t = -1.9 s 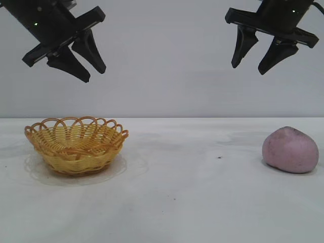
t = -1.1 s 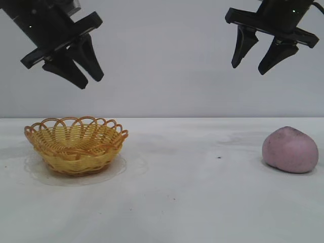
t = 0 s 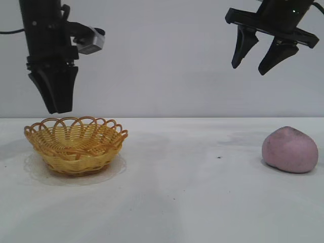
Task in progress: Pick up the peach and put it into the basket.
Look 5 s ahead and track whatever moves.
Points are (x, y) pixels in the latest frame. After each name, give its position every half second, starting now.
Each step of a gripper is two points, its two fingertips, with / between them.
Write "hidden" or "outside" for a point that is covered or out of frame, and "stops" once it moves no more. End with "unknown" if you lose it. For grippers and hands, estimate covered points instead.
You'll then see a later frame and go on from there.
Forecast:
yellow wicker basket: (76, 145) (76, 145) (98, 139) (131, 111) (152, 124) (161, 141) (161, 144) stops
robot's left gripper: (58, 116)/(64, 116) (61, 137)/(66, 137) (64, 138)/(65, 138) (90, 102)/(90, 102) (108, 125)/(108, 125) (116, 148)/(116, 148) (105, 158)/(129, 142) (76, 116)/(101, 105) outside/(19, 111) outside outside

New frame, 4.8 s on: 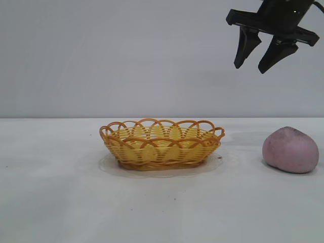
pink peach: (290, 151) (290, 151) (290, 151) (290, 151) (290, 151) (290, 151) (290, 151) (290, 151) (290, 151) (291, 152) (285, 139)
robot's right gripper: (239, 70)/(255, 74) (239, 70)/(255, 74) (240, 71)/(256, 74) (241, 71)/(257, 74) (242, 72)/(259, 75) (245, 73)/(261, 75) (246, 76)/(263, 78) (259, 76)/(276, 77) (279, 81)/(298, 85) (279, 116)/(300, 122) (291, 144)/(291, 144)

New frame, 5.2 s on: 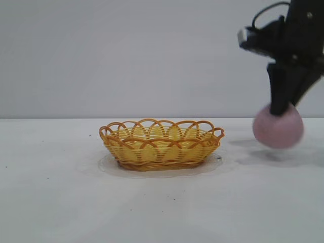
pink peach: (278, 126) (198, 80) (170, 127) (171, 136) stops
robot's right gripper: (279, 119)/(279, 119) (197, 69)/(197, 69) (162, 112)/(171, 115) (163, 87)/(180, 92) (237, 81)/(252, 85) (299, 87)/(317, 88) outside outside outside stops

